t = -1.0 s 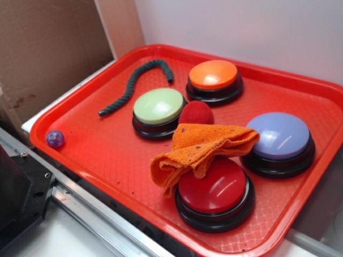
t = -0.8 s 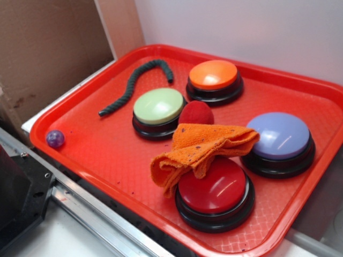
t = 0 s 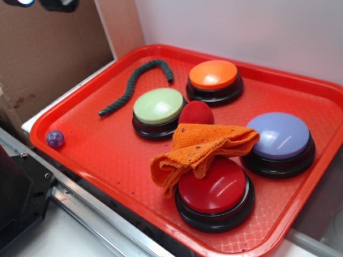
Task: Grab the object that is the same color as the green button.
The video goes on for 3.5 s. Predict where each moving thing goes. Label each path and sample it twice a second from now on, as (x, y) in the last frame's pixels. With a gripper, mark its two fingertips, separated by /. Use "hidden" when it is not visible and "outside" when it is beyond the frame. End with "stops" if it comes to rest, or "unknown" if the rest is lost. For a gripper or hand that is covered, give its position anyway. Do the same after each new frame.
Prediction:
dark green rope: (133, 79) (133, 79) (133, 79) (133, 79) (133, 79) (133, 80) (127, 81) (126, 68)
black robot gripper: (24, 5)/(61, 10) (63, 32)/(103, 30) (87, 61)/(128, 55) (100, 88)/(137, 81) (109, 97)/(143, 92) (117, 94)/(136, 92) (110, 93)/(126, 93) (105, 65)/(120, 69)

